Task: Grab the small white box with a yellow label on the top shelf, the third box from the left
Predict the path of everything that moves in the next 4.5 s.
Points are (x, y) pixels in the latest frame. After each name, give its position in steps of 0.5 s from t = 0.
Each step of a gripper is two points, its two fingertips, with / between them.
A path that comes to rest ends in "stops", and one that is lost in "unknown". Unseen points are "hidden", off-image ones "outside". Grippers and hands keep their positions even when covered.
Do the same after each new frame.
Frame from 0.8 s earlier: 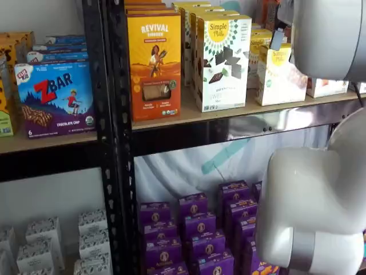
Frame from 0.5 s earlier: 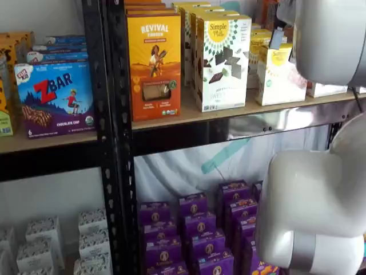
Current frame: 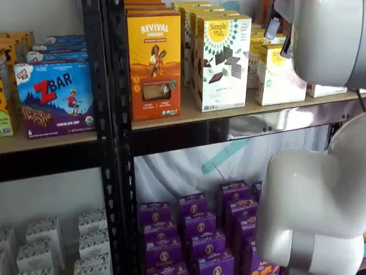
robot gripper: (269, 38)/(285, 57) (268, 38)/(282, 58) (271, 44)/(286, 65) (272, 49)/(288, 71) (272, 53)/(287, 75) (274, 57)/(286, 76) (276, 62)/(284, 75) (278, 66)/(283, 75) stops

